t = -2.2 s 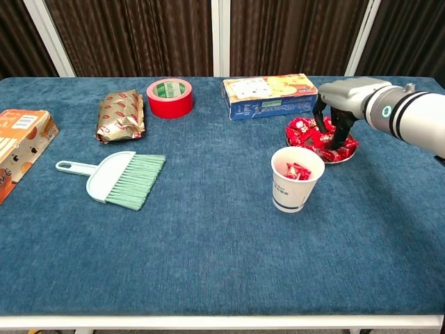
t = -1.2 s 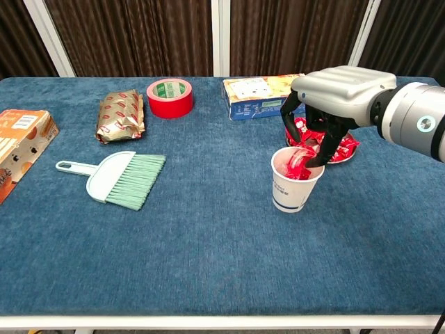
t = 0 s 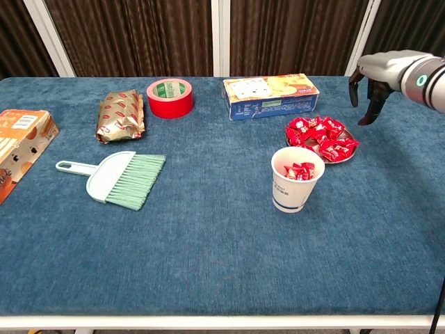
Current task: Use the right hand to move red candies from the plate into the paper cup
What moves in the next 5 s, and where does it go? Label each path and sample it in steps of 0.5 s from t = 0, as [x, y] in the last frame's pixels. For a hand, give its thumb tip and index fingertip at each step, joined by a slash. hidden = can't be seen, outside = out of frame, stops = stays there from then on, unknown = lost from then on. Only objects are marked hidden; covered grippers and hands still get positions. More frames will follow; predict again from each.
red wrapped candy: [332, 127] [332, 127] [332, 127] [332, 128] [331, 128] [329, 129] [327, 130] [329, 129] [320, 122] [306, 117] [301, 138]
right robot hand: [359, 124]/[355, 106] [343, 133]/[341, 115] [339, 138]/[337, 120] [338, 138]/[336, 122] [335, 138]/[335, 123] [332, 138]/[332, 124] [330, 138]/[328, 125] [331, 136]/[331, 122] [323, 127]/[324, 114] [308, 124]/[309, 110] [306, 145]/[306, 128]

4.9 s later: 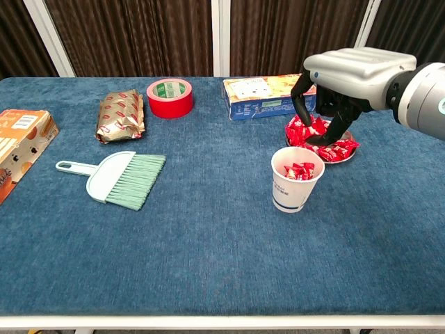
red wrapped candy: [304, 132] [288, 160] [286, 164] stops
red wrapped candy: [298, 124] [298, 124] [298, 124] [298, 124] [298, 124] [298, 124] [298, 124] [297, 125] [297, 121] [290, 111] [303, 116]
right robot hand: [307, 141]/[308, 125] [305, 161]/[300, 138] [325, 136]/[321, 114] [342, 132]/[339, 113] [320, 141]/[318, 122] [316, 131]/[315, 112] [307, 134]/[305, 116] [305, 136]/[301, 118] [303, 133]/[299, 116] [294, 123]/[291, 105] [306, 130]/[301, 107]

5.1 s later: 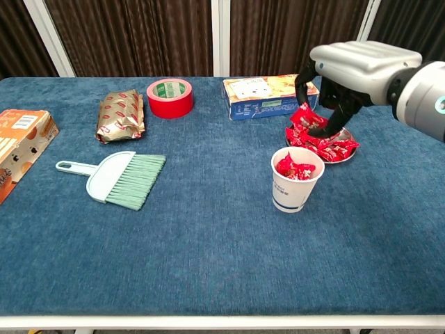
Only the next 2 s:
red wrapped candy: [307, 118] [304, 143] [293, 163] stops
right robot hand: [309, 132]/[305, 109] [307, 154]/[303, 131] [322, 128]/[317, 102] [376, 55]/[375, 25] outside

